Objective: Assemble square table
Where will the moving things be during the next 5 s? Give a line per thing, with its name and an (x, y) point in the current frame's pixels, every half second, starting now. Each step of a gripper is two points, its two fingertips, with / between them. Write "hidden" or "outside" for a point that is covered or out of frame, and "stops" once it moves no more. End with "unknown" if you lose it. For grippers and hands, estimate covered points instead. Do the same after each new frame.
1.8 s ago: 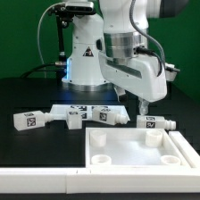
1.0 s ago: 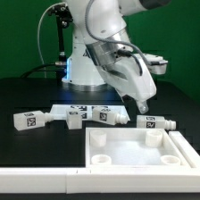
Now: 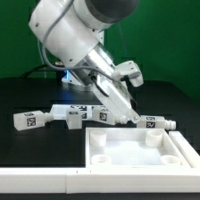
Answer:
white table leg: (155, 123) (155, 123) (155, 123) (155, 123) (155, 123) (155, 123) (155, 123) (155, 123) (153, 116) (147, 103) (142, 82)
gripper: (134, 108)/(137, 119) (144, 112)/(144, 123) (145, 112)/(149, 121) (145, 113)/(149, 122) (140, 112)/(145, 121) (145, 112)/(150, 122) (144, 117)/(149, 128) (145, 119)/(148, 126) (142, 109)/(145, 113) (138, 101)/(141, 104) (135, 74)/(143, 74)

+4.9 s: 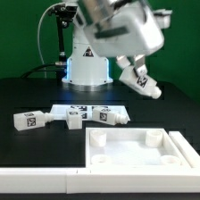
white table leg: (140, 82) (153, 83) (167, 83) (176, 85) (176, 88) (177, 93) (182, 101) (182, 108) (178, 116) (180, 119) (176, 130)
gripper: (131, 77)/(139, 78) (144, 77)/(154, 77) (157, 74)/(170, 73) (170, 75)/(186, 74) (164, 78)/(182, 76) (166, 82)/(183, 80) (172, 89)/(190, 88) (170, 97)/(187, 96) (167, 103)/(184, 101) (169, 107)/(187, 106) (164, 117)/(182, 115)

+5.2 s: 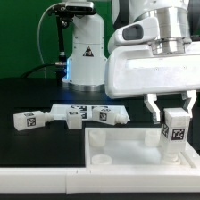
white table leg: (174, 134) (176, 139) (177, 141) (177, 141) stops
white square tabletop: (132, 151) (135, 150) (137, 150) stops
gripper: (164, 121)/(181, 120) (165, 130)/(182, 128) (159, 132)/(190, 128) (155, 131)/(195, 128) (163, 131)/(196, 129) (172, 130)/(190, 133) (174, 130)/(185, 135) (163, 131)/(198, 135) (158, 134)/(198, 132) (168, 135)/(193, 132) (169, 134)/(188, 135)

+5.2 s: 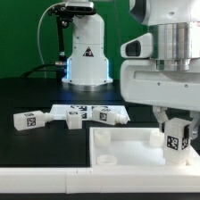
gripper: (170, 133)/(187, 136) (170, 132)/(187, 138) (161, 131)/outside (154, 134)/(194, 130) (164, 134)/(184, 133) (167, 133)/(184, 136) (170, 131)/(178, 135) (173, 131)/(177, 136) (165, 129)/(198, 136) (161, 132)/outside (168, 133)/(194, 133)

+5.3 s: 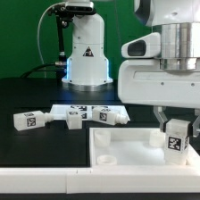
white table leg: (177, 144) (177, 144) (177, 144) (177, 144) (177, 143) (173, 144) (168, 143) (163, 142) (157, 142) (150, 141) (149, 141)
white square tabletop: (138, 151) (138, 150) (137, 150) (137, 151) (137, 151) (134, 150) (132, 148) (128, 147) (123, 147) (118, 146) (117, 146)
gripper: (170, 133)/(189, 134) (177, 132)/(186, 136) (171, 131)/(197, 137) (163, 131)/outside (151, 133)/(190, 132) (156, 133)/(184, 133) (162, 132)/(180, 134) (143, 129)/(156, 134) (139, 128)/(153, 134) (137, 104)/(174, 112) (137, 104)/(174, 112)

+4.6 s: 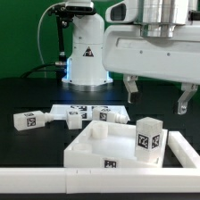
gripper: (138, 104)/(175, 112) (135, 101)/(173, 109) (130, 97)/(167, 103) (120, 95)/(146, 100) (119, 96)/(143, 100) (112, 94)/(129, 98) (101, 96)/(107, 97) (99, 91)/(98, 89) (107, 95)/(105, 95) (105, 111)/(107, 116) (103, 111)/(104, 117)

